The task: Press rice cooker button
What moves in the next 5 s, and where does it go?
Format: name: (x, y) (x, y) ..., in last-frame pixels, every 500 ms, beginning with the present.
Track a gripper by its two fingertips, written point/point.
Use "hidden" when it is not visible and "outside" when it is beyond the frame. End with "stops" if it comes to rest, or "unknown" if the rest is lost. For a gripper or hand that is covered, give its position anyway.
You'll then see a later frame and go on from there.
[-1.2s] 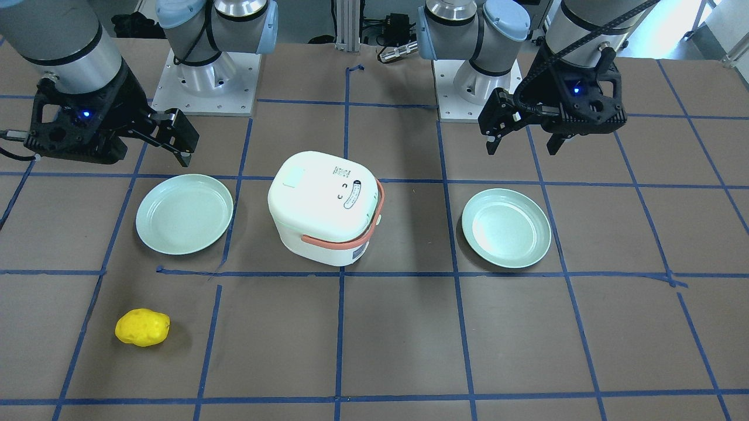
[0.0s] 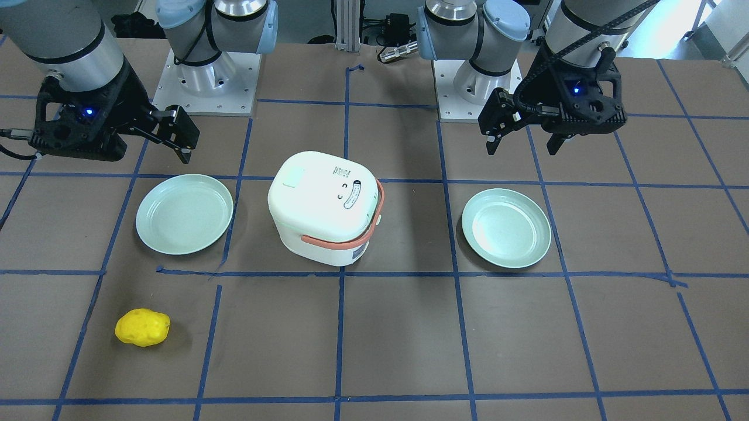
robot's right gripper: (185, 159)/(125, 152) (188, 160)/(129, 153) (215, 160)/(196, 159) (261, 164)/(261, 164) (286, 178)/(286, 178) (289, 182)/(288, 182) (289, 183)/(289, 183) (289, 183)/(289, 183) (288, 182)/(263, 180) (254, 176)/(195, 166) (202, 180)/(143, 168)

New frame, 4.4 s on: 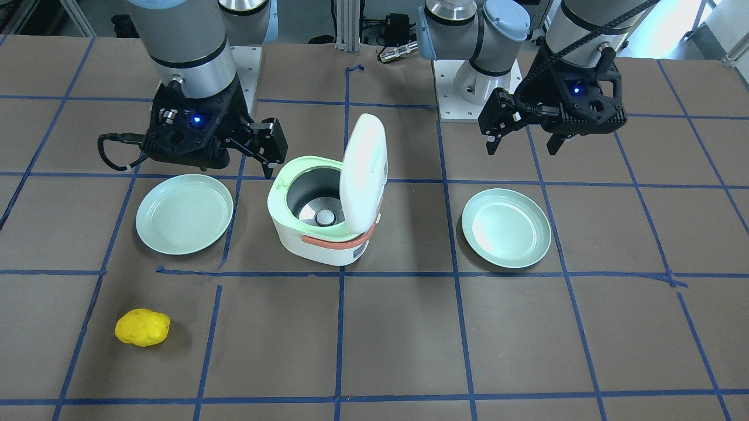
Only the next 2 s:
robot's right gripper: (265, 175)/(210, 168) (210, 180)/(151, 168) (186, 179)/(128, 166) stops

